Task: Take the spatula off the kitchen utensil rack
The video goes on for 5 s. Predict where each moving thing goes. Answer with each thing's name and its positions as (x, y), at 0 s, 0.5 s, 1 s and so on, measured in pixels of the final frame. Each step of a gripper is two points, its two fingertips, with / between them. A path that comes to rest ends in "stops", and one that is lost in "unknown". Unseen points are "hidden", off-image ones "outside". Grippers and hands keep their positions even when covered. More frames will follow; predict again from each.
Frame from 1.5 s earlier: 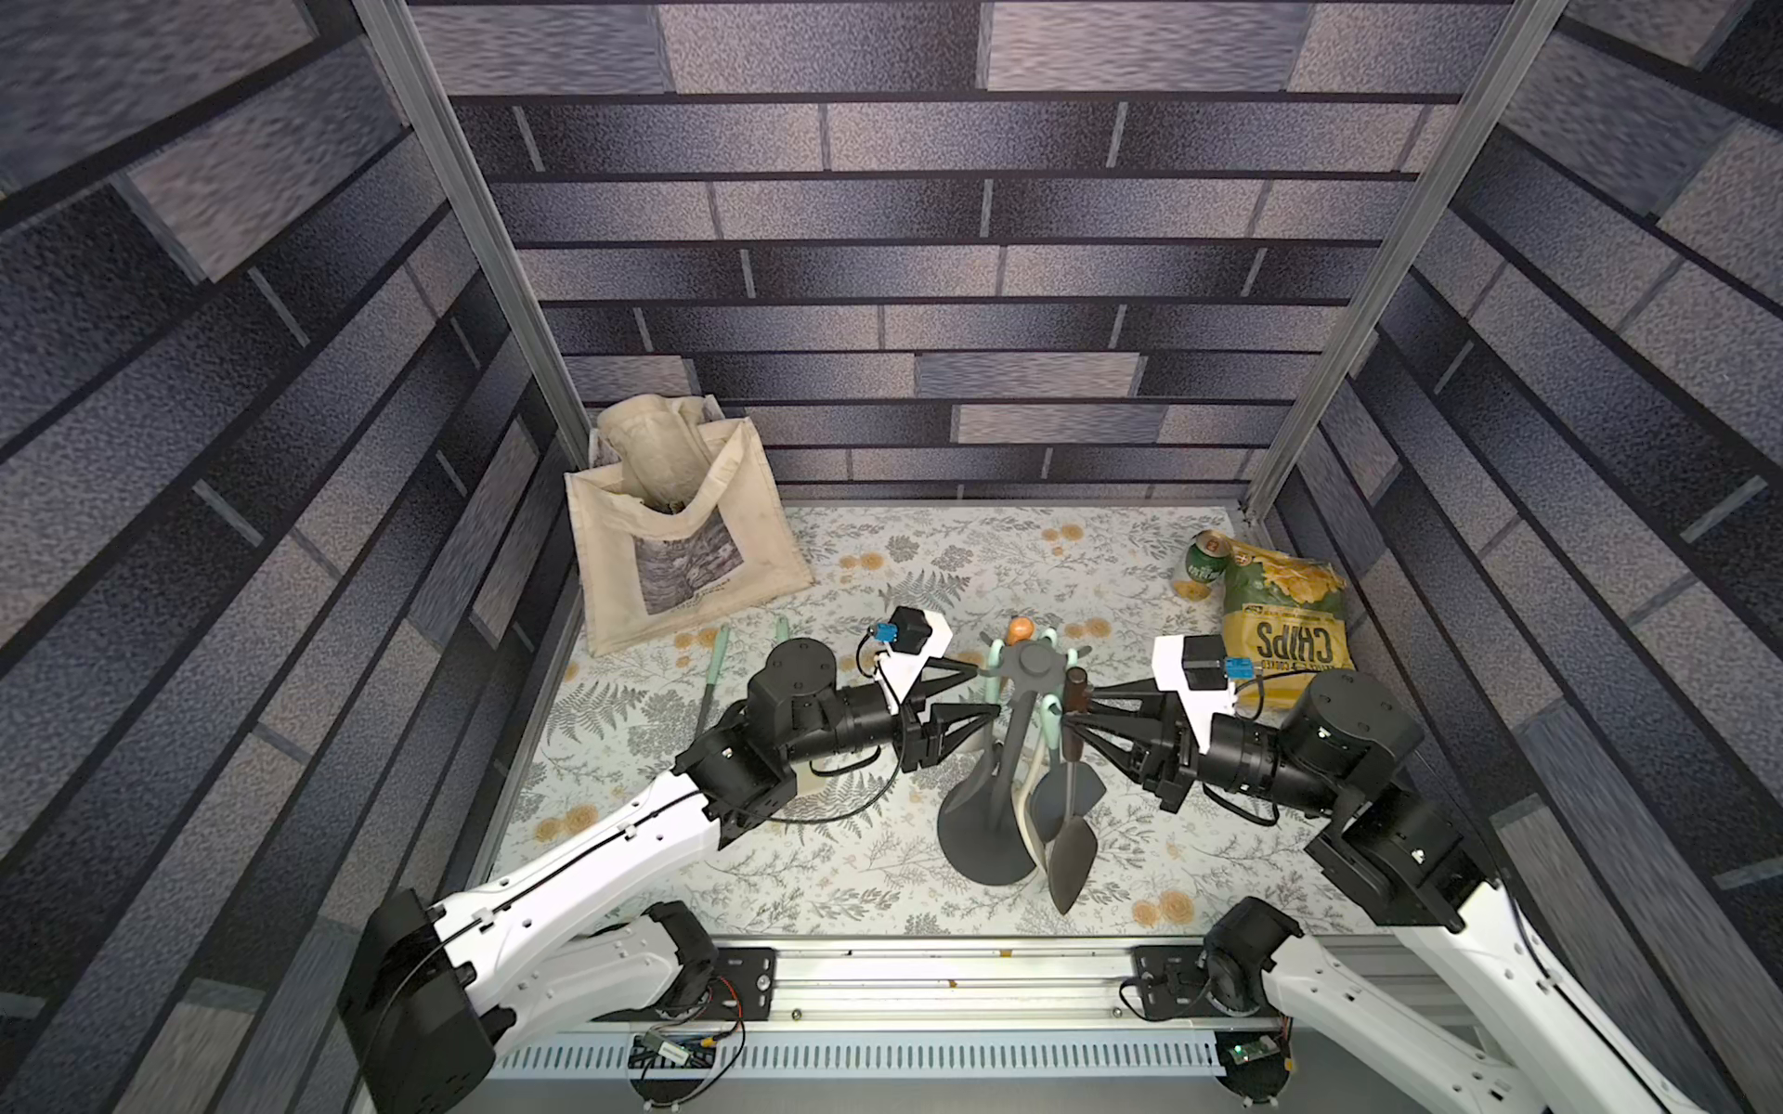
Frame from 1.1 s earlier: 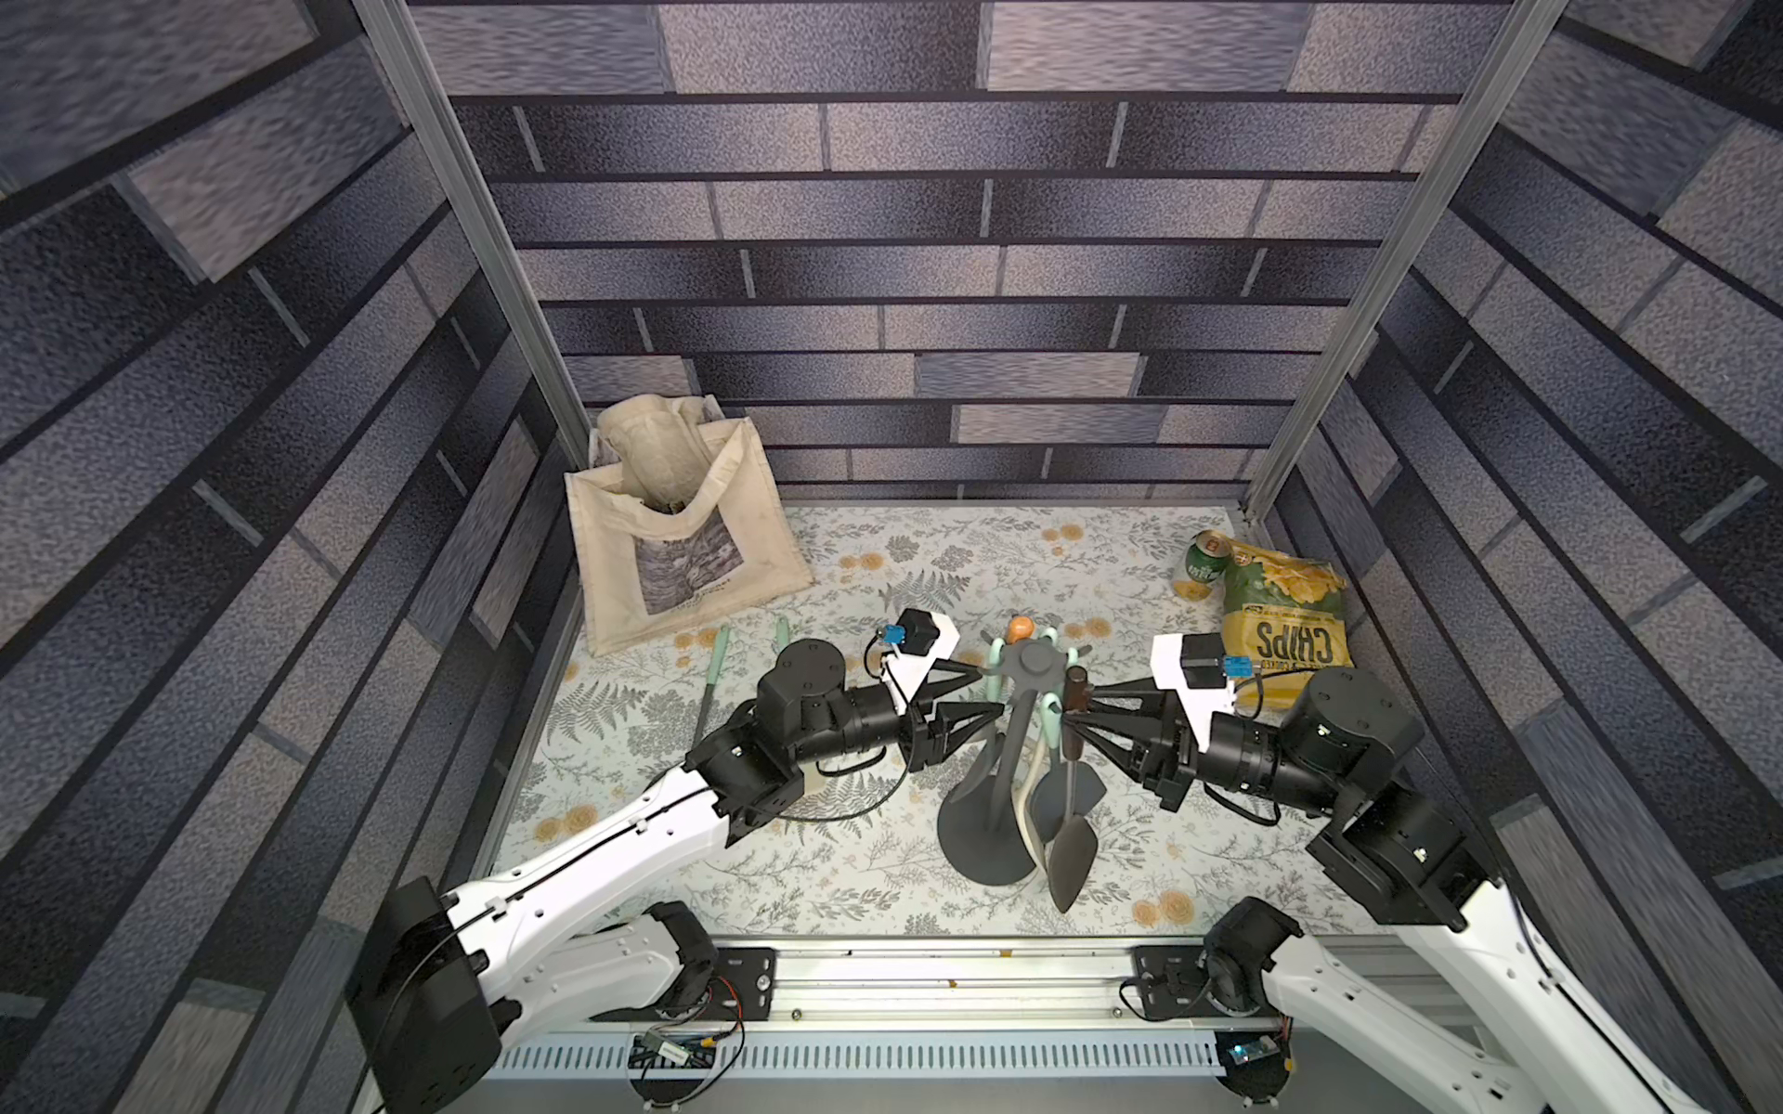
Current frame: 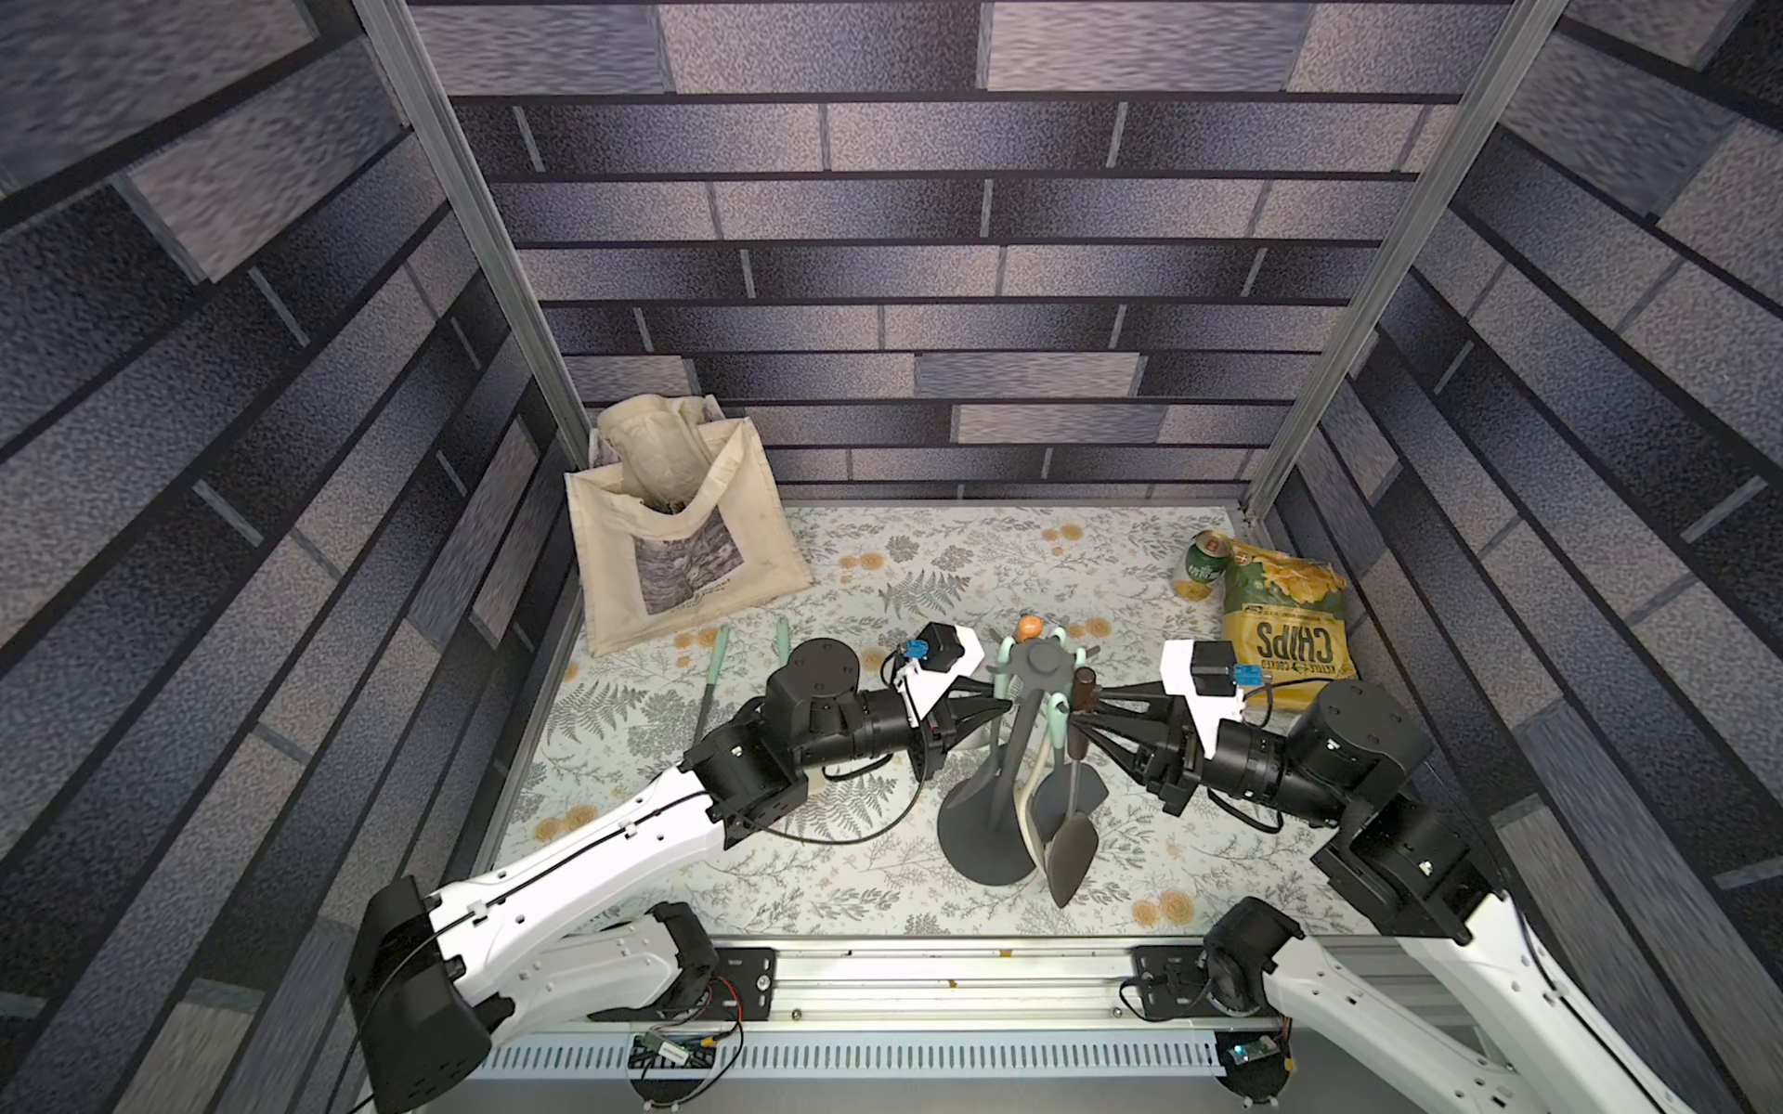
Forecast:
dark spatula with mint handle: (995, 732) (954, 724) (913, 716) (869, 711) (816, 707) (779, 697) (818, 678) (858, 674) (856, 676) (850, 685) (836, 685)
utensil with orange wooden handle: (1011, 699) (989, 684) (967, 669) (970, 671) (993, 686) (1014, 699) stops
robot's left gripper: (1006, 696)/(1011, 706) (992, 678)/(998, 689) (956, 654)/(963, 663) (923, 655)/(930, 663) (793, 630)/(804, 634) (786, 645)/(797, 647) (823, 618)/(833, 619) (861, 614)/(870, 614) (857, 631)/(866, 630) (851, 642)/(859, 641) (837, 644)/(844, 644)

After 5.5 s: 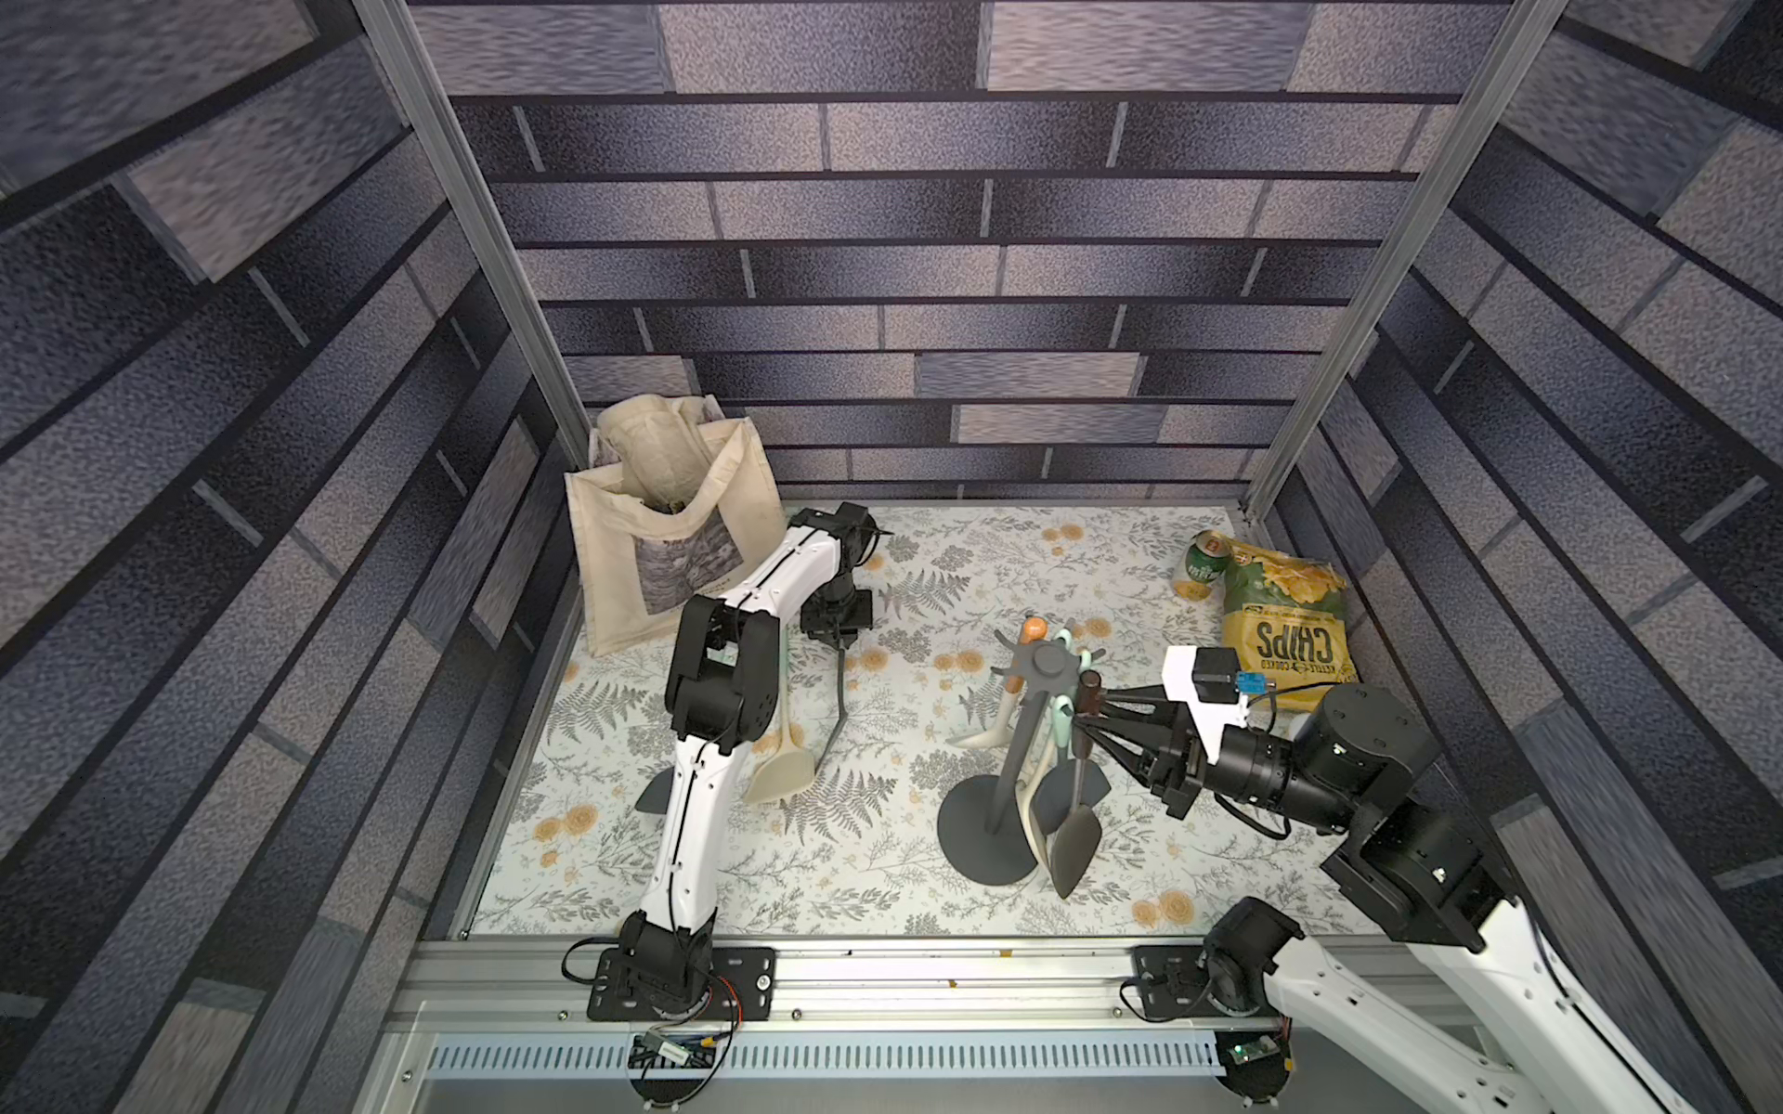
robot's left gripper: (839, 647)/(846, 646) (846, 648)/(859, 647) (846, 645)/(872, 643) (850, 618)/(887, 619) (929, 647)/(957, 682) (965, 687)/(988, 728) (996, 700)/(1018, 741) (1015, 702)/(1035, 733) (1031, 709)/(1043, 725) (1034, 701)/(1048, 715) (1039, 692)/(1053, 707)

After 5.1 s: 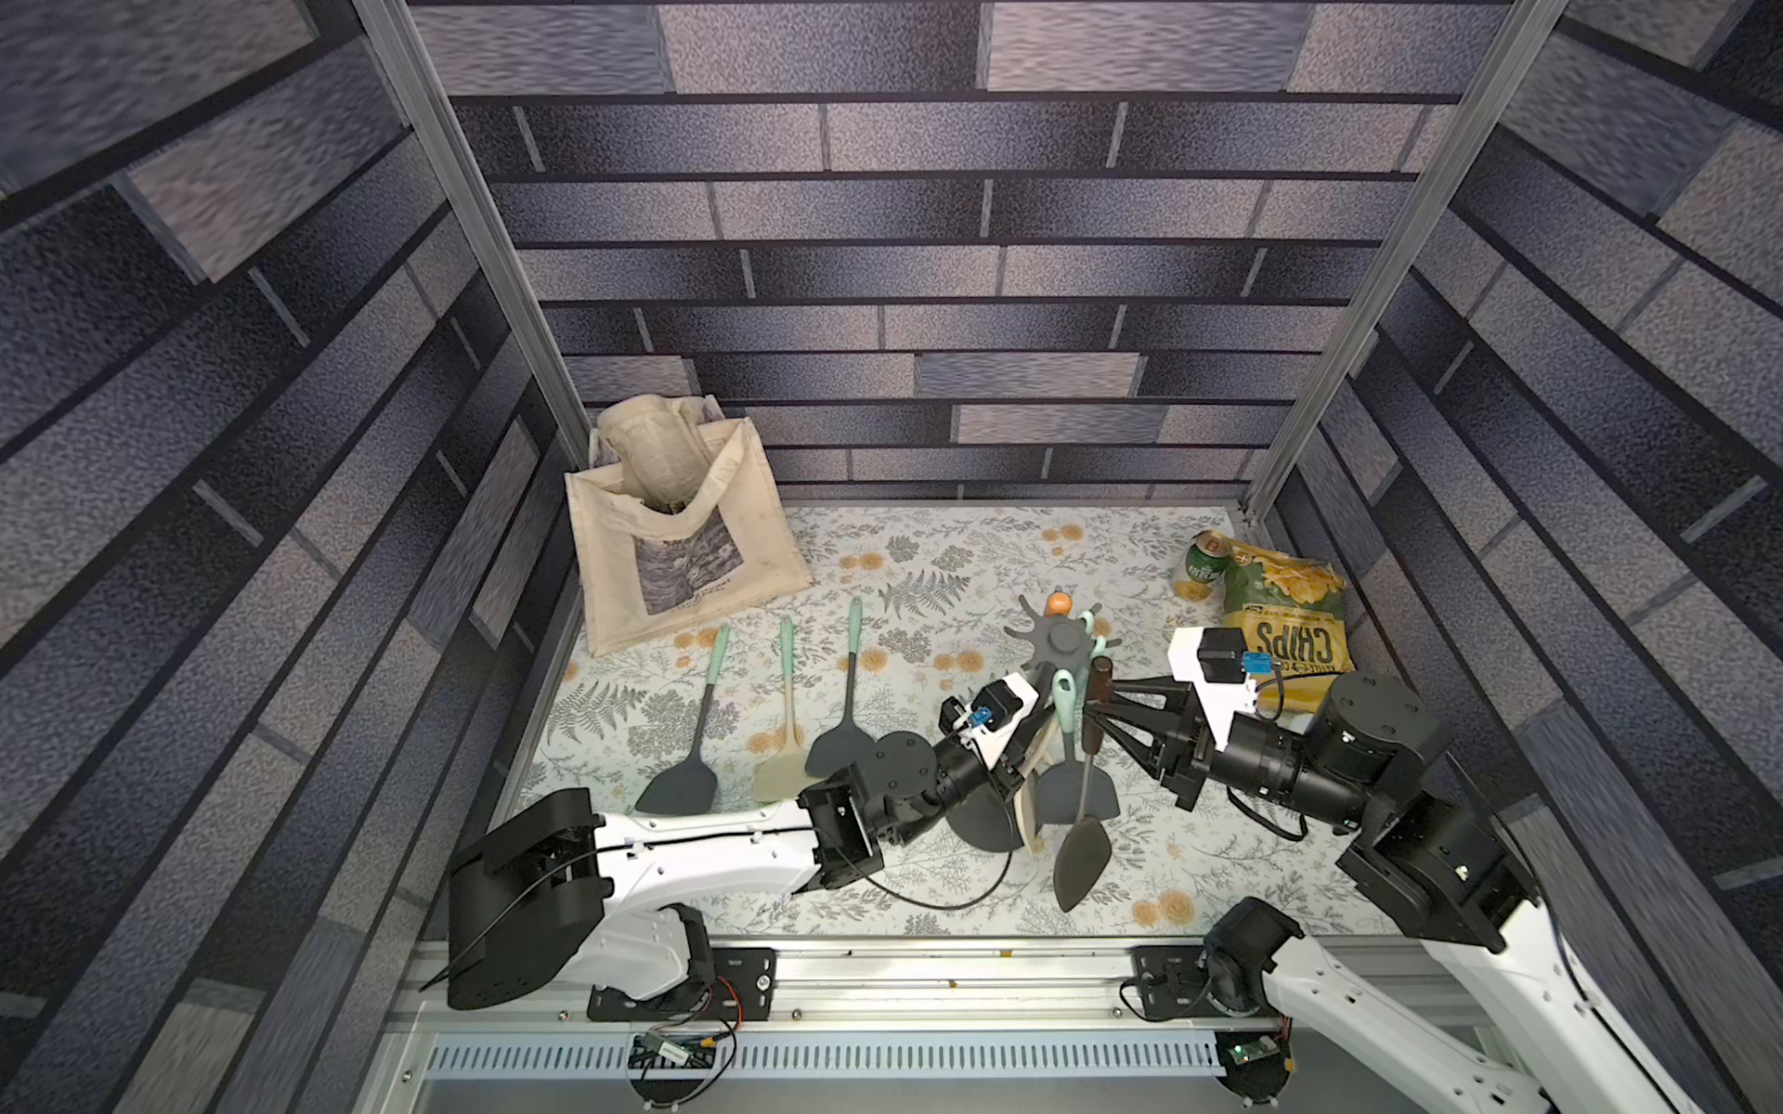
grey utensil rack: (1017, 727) (984, 701) (959, 687) stops
metal turner with brown handle: (1087, 788) (1088, 792) (1087, 778) (1087, 740) (1084, 704) (1063, 667) (1045, 644) (1039, 649) (1031, 660) stops
wide grey spatula with mint handle: (1073, 758) (1041, 721) (1017, 700) (1008, 702) (1008, 701) (1006, 699) (1006, 699) (1008, 699) (1014, 705) stops
cream spatula with mint handle: (1048, 741) (1014, 709) (990, 692) stops
utensil with orange wooden handle: (1025, 677) (982, 651) (952, 637) (947, 641) (946, 641) (945, 643) (944, 643) (947, 646) stops
robot's left gripper: (1038, 687)/(1051, 701) (986, 636)/(1001, 646) (965, 643)/(980, 653) (958, 646)/(973, 656) (956, 647)/(970, 657) (957, 649)/(971, 659) (958, 652)/(973, 663) (963, 656)/(978, 666) stops
robot's right gripper: (1082, 709)/(1088, 692) (1084, 732)/(1090, 716) (1066, 680)/(1076, 667) (1082, 651)/(1093, 638) (1085, 590)/(1098, 583) (1060, 546)/(1073, 542) (1049, 541)/(1061, 539) (1025, 540)/(1036, 538) (1005, 552)/(1016, 552) (998, 556)/(1008, 557) (997, 574)/(1007, 576)

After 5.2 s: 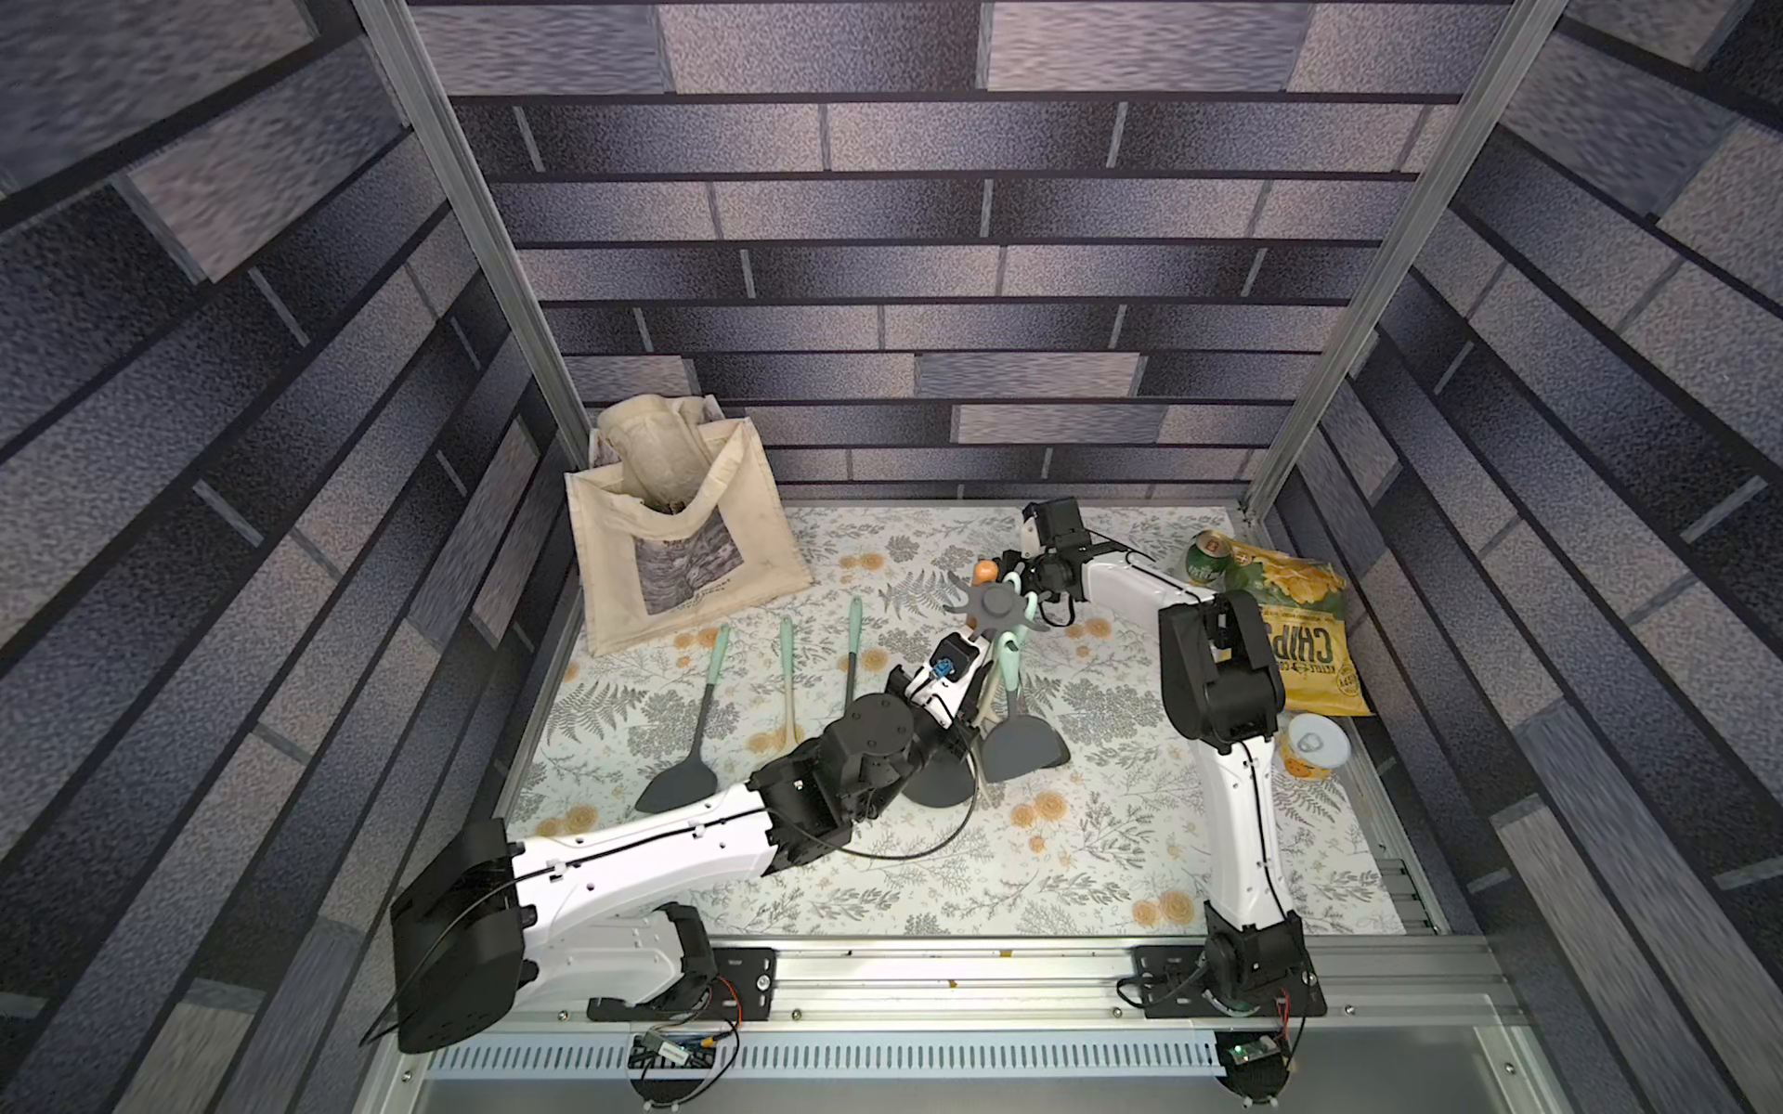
grey utensil rack: (961, 693) (952, 689) (936, 682) stops
wide grey spatula with mint handle: (1017, 713) (1007, 711) (989, 702) (989, 702) (989, 702) (989, 702) (989, 702) (988, 701) (982, 708) (977, 719) (972, 730)
cream spatula with mint handle: (986, 693) (977, 689) (961, 682) stops
utensil with orange wooden handle: (961, 646) (951, 641) (933, 632) stops
robot's left gripper: (974, 653)/(988, 664) (957, 648)/(971, 659) (944, 642)/(958, 652) stops
robot's right gripper: (996, 577)/(1006, 580) (993, 577)/(1006, 580) (1016, 537)/(1034, 539) (1047, 637)/(1066, 622) (1024, 668)/(1042, 646) (997, 673)/(1014, 647) (973, 676)/(988, 647) (953, 680)/(967, 654) (955, 667)/(959, 659) (952, 666)/(956, 659) (956, 686)/(959, 679)

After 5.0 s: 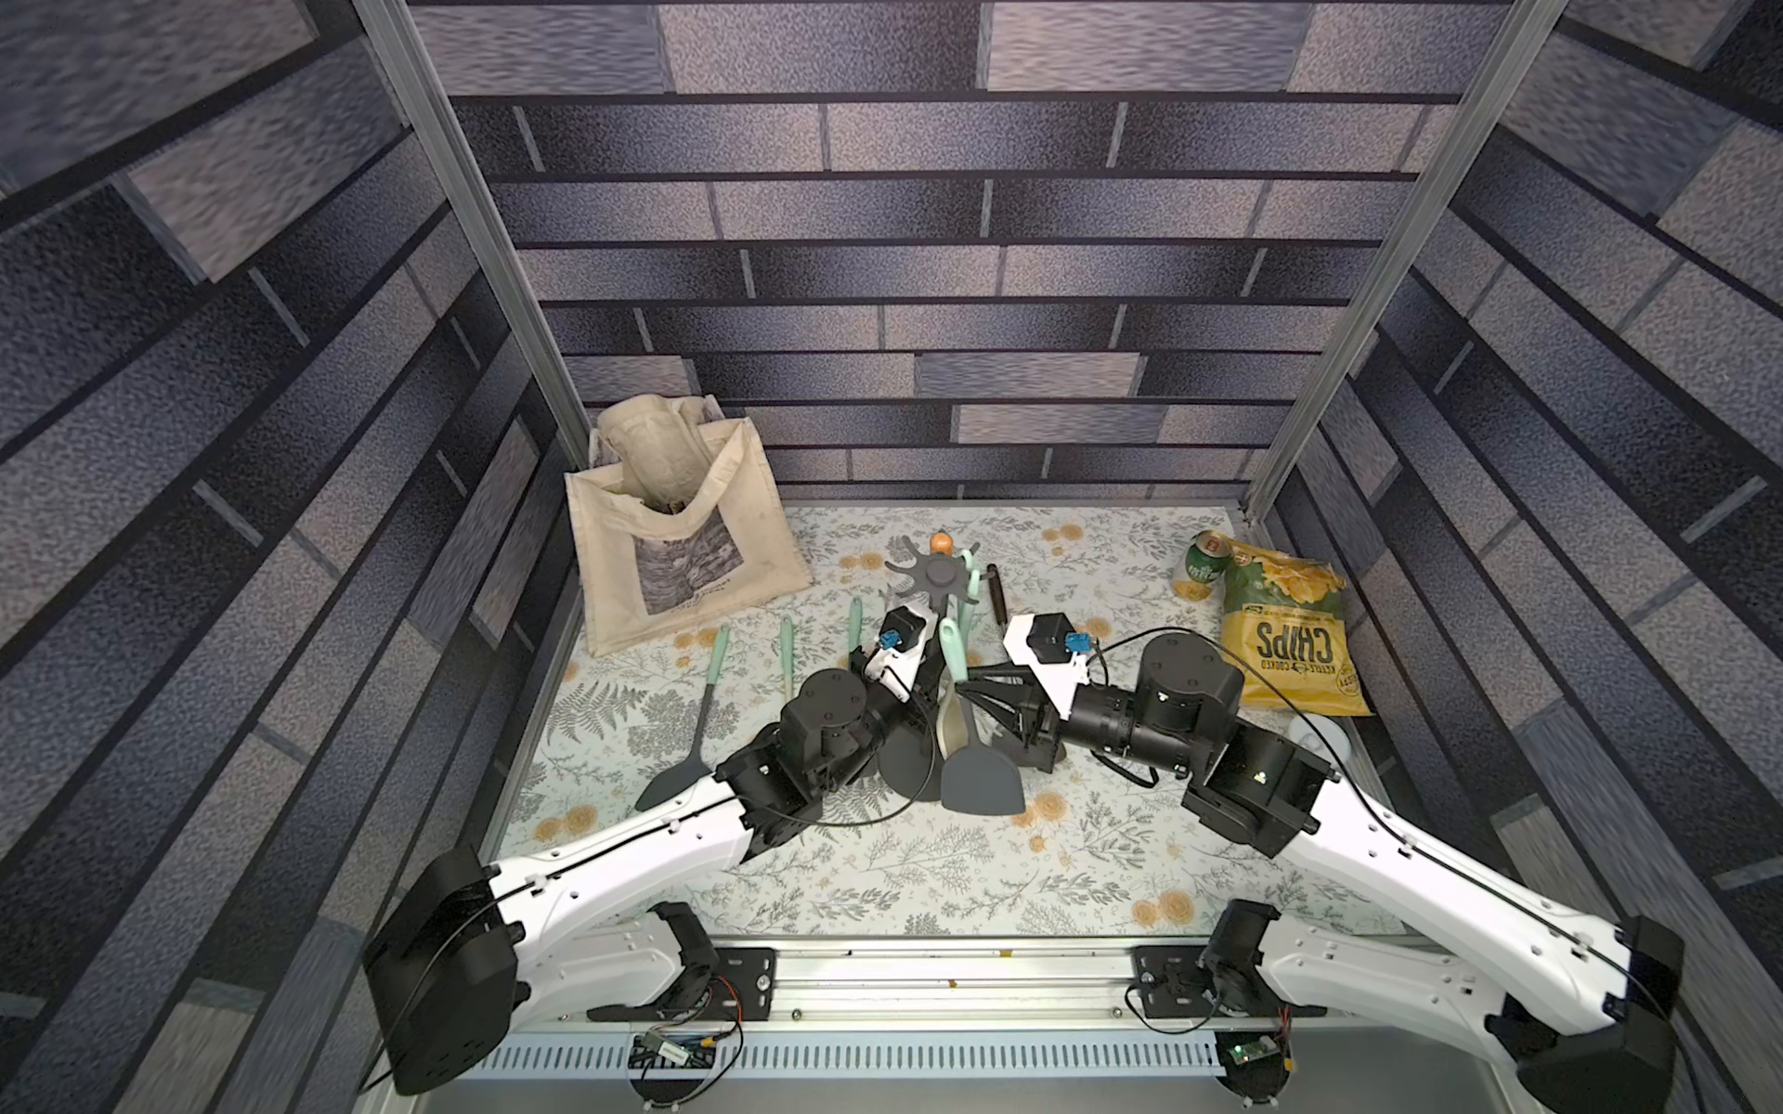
wide grey spatula with mint handle: (972, 730) (988, 749) (1017, 774) (1050, 763) (1067, 696) (1084, 629) (1073, 612) (1071, 625) (1071, 643) stops
robot's right gripper: (956, 686)/(959, 679) (966, 706)/(969, 698) (990, 725)/(993, 718) (1027, 706)/(1031, 700) (1050, 618)/(1054, 615) (1071, 562)/(1075, 560) (1065, 545)/(1068, 543) (1059, 566)/(1062, 565) (1062, 583)/(1064, 583) stops

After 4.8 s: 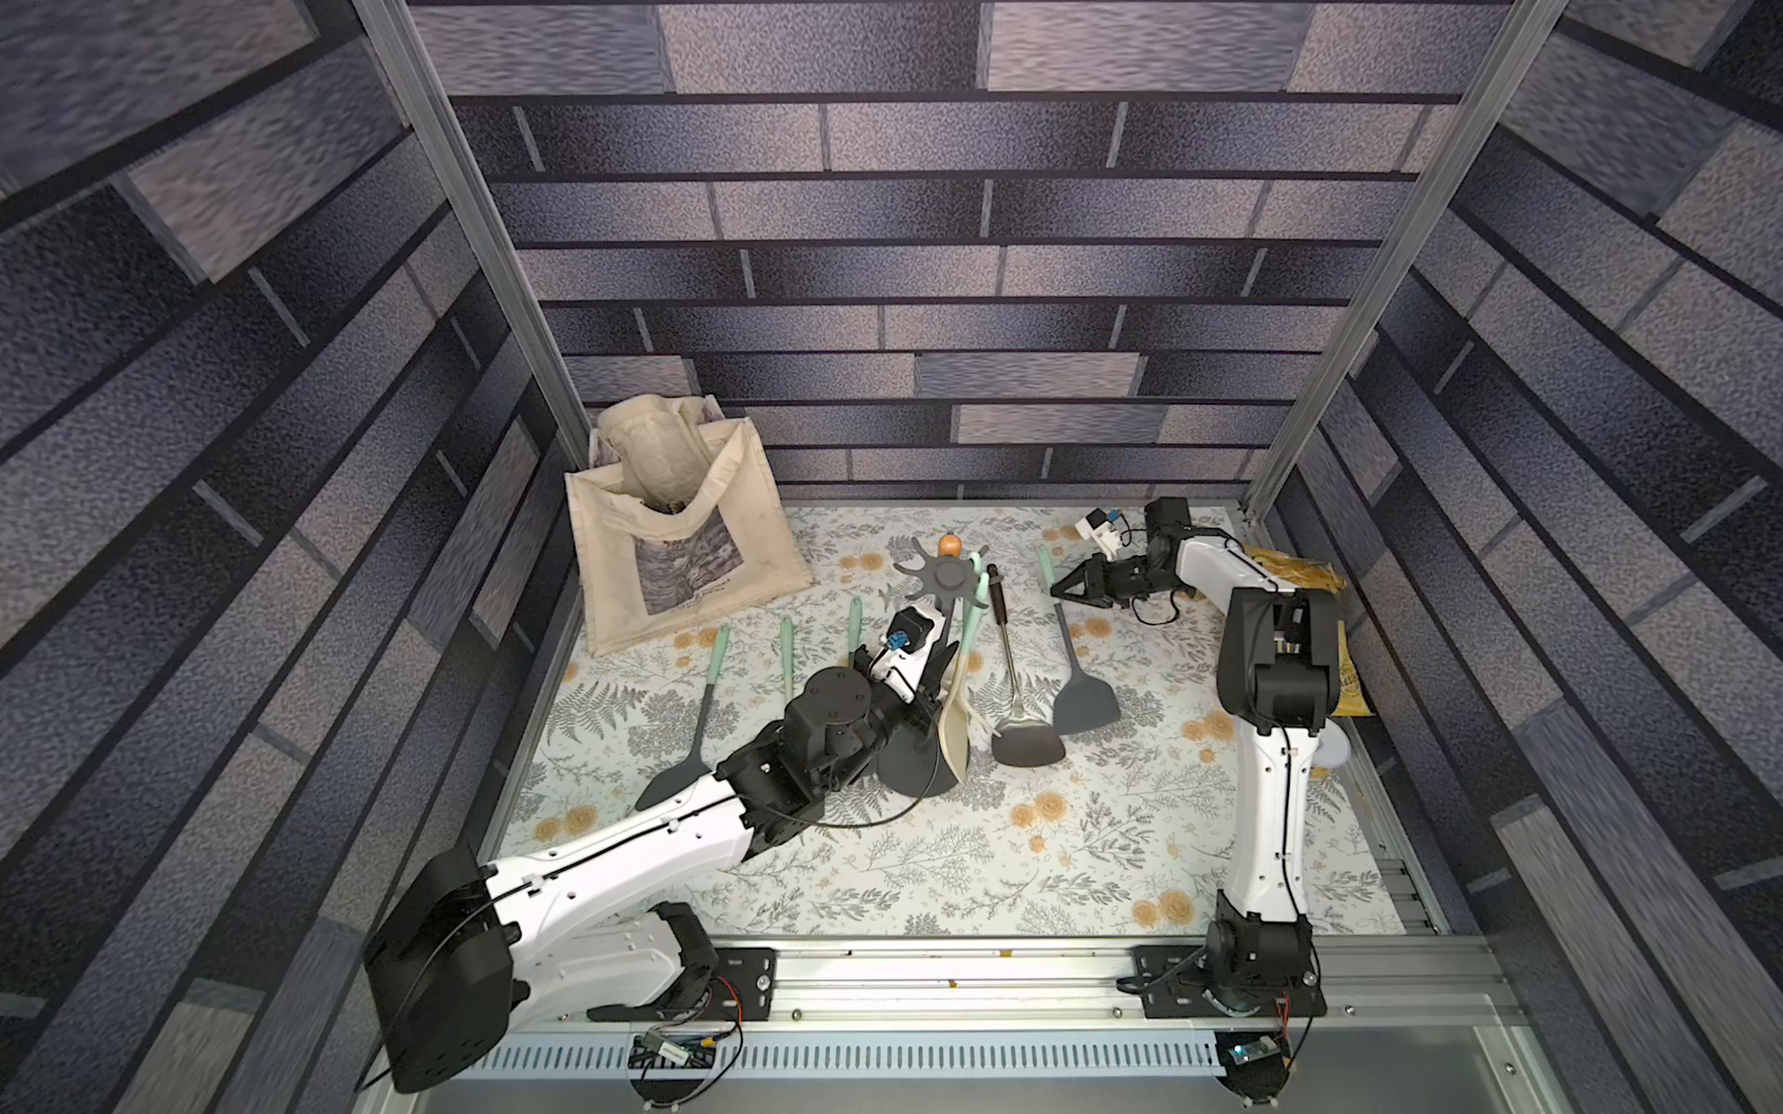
robot's right gripper: (1056, 590)/(1059, 591) (1058, 596)/(1061, 598) (1056, 603)/(1065, 610) (1074, 543)/(1091, 542) (1047, 635)/(1062, 617) (1015, 642)/(1028, 614) (969, 639)/(980, 612) (945, 633)/(955, 604) (925, 625)/(933, 600) (934, 624)/(938, 613) (948, 637)/(952, 626)

